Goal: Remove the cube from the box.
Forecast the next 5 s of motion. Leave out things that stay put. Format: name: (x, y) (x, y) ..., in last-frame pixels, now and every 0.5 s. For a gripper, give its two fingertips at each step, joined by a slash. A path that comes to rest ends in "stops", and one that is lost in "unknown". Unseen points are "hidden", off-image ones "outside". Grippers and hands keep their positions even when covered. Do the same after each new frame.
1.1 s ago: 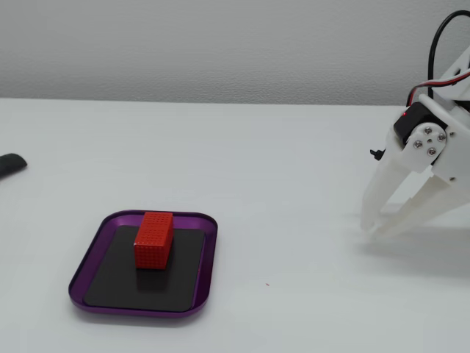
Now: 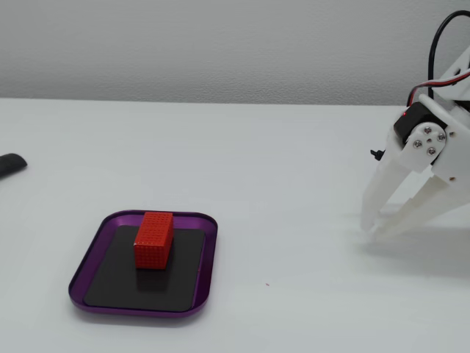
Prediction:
red block: (154, 240) (154, 240) (154, 240) (154, 240) (154, 240) (154, 240) (154, 240) (162, 240) (166, 116) (245, 161) (307, 243)
white robot gripper: (366, 231)/(374, 238) (346, 217)/(353, 225) (314, 149)/(332, 168) (209, 165)/(263, 183) (128, 202)/(207, 217) (114, 225)/(191, 239) (107, 235)/(183, 251) (142, 245)/(181, 251) (144, 121)/(185, 132) (224, 167)/(264, 176) (285, 246)/(325, 252)

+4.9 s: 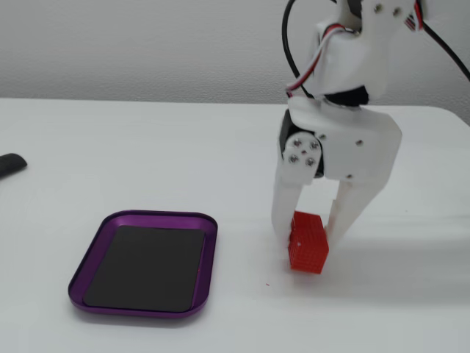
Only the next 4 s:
red block: (308, 242) (305, 249) (298, 256) stops
white robot gripper: (286, 245)/(326, 251) (281, 252)/(323, 254) (258, 215)/(339, 233) (302, 187)/(375, 227) (331, 202)/(384, 235) (356, 227)/(386, 246) (382, 252)/(389, 257) stops

